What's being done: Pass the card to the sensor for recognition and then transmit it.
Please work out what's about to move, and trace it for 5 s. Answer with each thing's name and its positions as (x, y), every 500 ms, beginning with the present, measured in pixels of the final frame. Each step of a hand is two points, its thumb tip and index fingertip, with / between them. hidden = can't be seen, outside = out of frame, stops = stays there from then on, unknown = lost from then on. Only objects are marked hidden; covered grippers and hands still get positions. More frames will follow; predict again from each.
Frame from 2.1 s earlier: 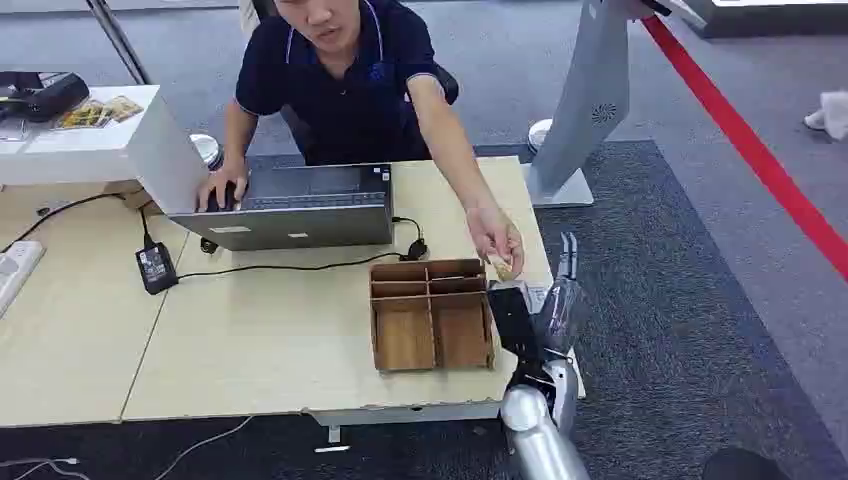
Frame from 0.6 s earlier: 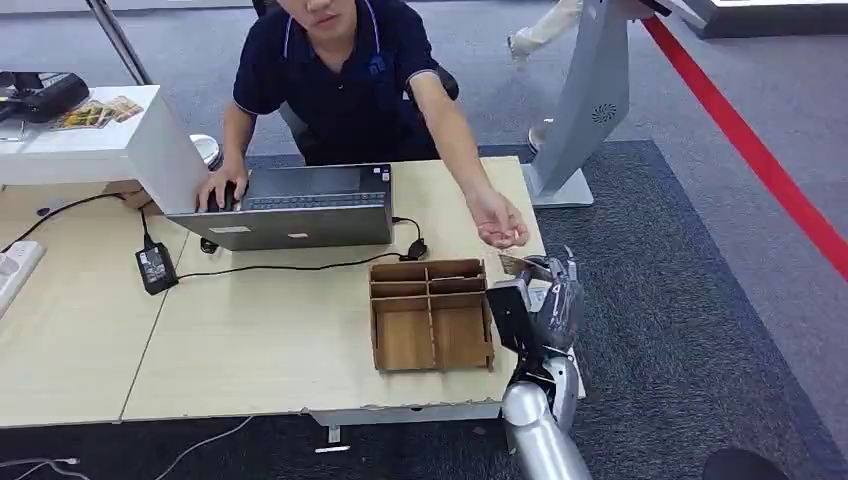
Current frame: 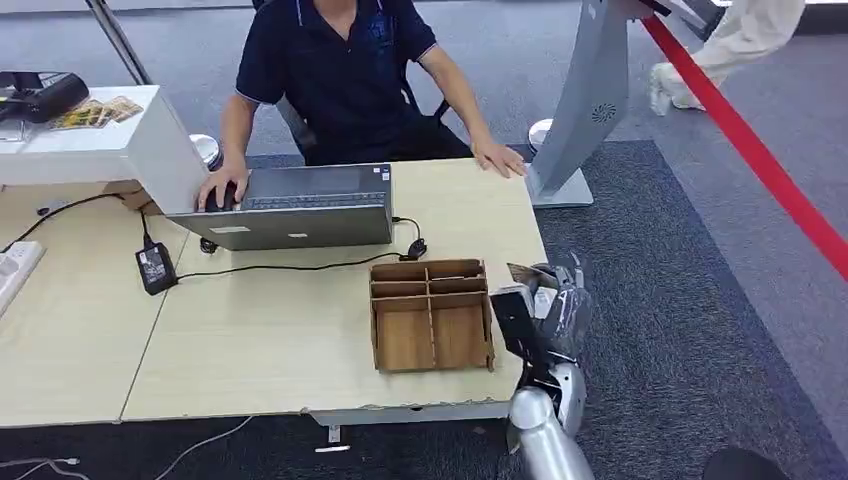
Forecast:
yellow printed card: (527, 276) (545, 294) (547, 301) (546, 314) (546, 311) (547, 296) (548, 282) (540, 256) (521, 238) (510, 223) (493, 220)
human hand on the right: (505, 174)/(522, 174) (386, 106)/(394, 114) (392, 99)/(398, 117) (392, 99)/(398, 117) (393, 98)/(398, 116) (394, 97)/(398, 115) (396, 95)/(399, 114) (435, 108)/(436, 121) (480, 167)/(489, 182) (503, 221)/(512, 234) (488, 215)/(501, 229)
five-fingered robot hand: (534, 280)/(535, 268) (550, 300)/(553, 290) (553, 308)/(554, 298) (551, 319)/(554, 309) (551, 315)/(554, 304) (553, 301)/(555, 290) (556, 287)/(557, 276) (550, 261)/(549, 251) (533, 242)/(532, 232) (521, 230)/(521, 218) (506, 232)/(530, 206)

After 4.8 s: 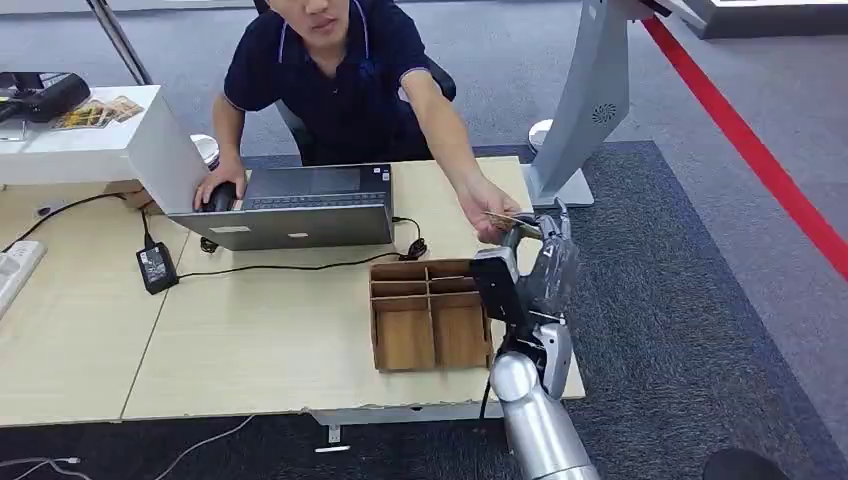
yellow printed card: (506, 220) (474, 219) (477, 155) (508, 166) (506, 171) stops
human hand on the right: (500, 217)/(509, 231) (472, 211)/(490, 225) (477, 150)/(488, 159) (512, 169)/(524, 178) (513, 174)/(526, 184) stops
five-fingered robot hand: (517, 229)/(517, 216) (489, 236)/(550, 190) (477, 244)/(547, 188) (465, 254)/(528, 192) (458, 263)/(513, 196) (454, 269)/(501, 200) (452, 273)/(492, 203) (447, 285)/(481, 215) (447, 299)/(475, 229) (443, 302)/(468, 232) (438, 300)/(462, 230)

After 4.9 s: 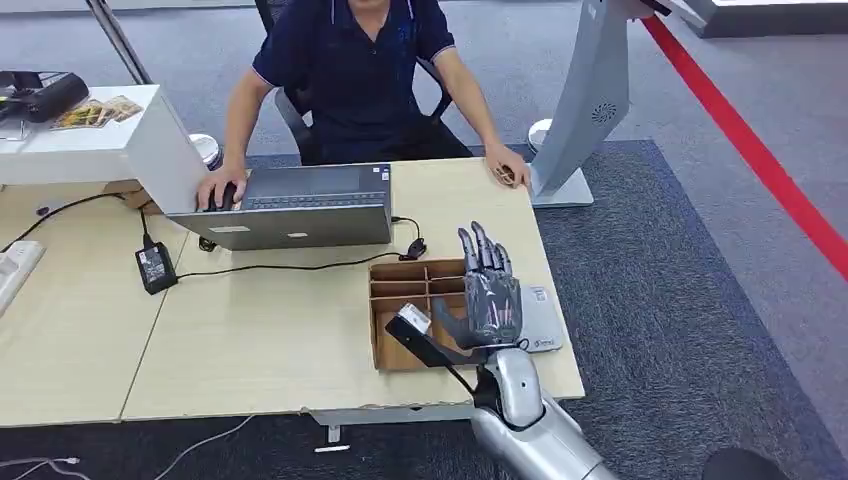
five-fingered robot hand: (437, 300)/(461, 229) (441, 301)/(464, 231) (445, 301)/(466, 232) (449, 302)/(469, 233) (445, 296)/(464, 227) (441, 292)/(462, 224) (444, 292)/(465, 223) (445, 288)/(466, 220) stops

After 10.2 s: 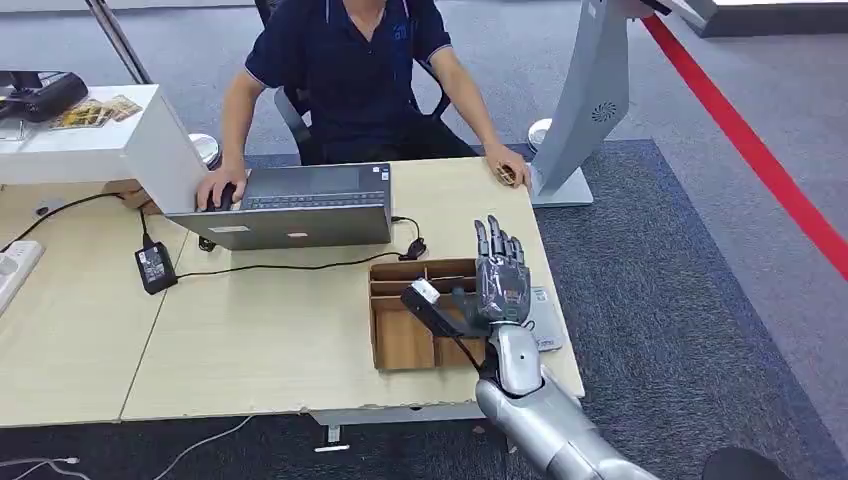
five-fingered robot hand: (458, 288)/(478, 221) (458, 288)/(477, 221) (460, 288)/(477, 223) (461, 284)/(473, 231) (461, 283)/(470, 236) (461, 283)/(468, 241) (461, 282)/(465, 247) (460, 282)/(463, 250) stops

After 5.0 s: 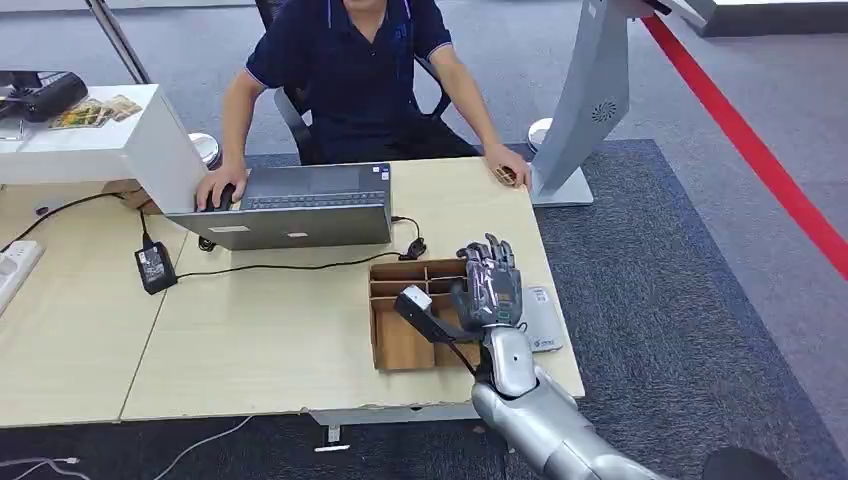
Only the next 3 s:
yellow printed card: (505, 174) (505, 174) (505, 174) (505, 174) (508, 169) (514, 151) (488, 152)
pale printed card: (454, 280) (454, 280) (453, 274) (453, 274) (469, 250) (514, 172) (522, 150)
wooden desk organizer: (431, 316) (431, 316) (431, 316) (428, 310) (433, 304) (441, 296) (441, 296)
human hand on the right: (515, 178)/(529, 188) (515, 178)/(529, 188) (515, 178)/(529, 188) (515, 178)/(529, 188) (517, 173)/(529, 183) (523, 149)/(530, 164) (525, 130)/(518, 166)
five-fingered robot hand: (457, 284)/(458, 253) (453, 284)/(453, 256) (450, 277)/(450, 265) (450, 277)/(452, 266) (471, 254)/(471, 244) (517, 180)/(515, 170) (533, 164)/(531, 154)

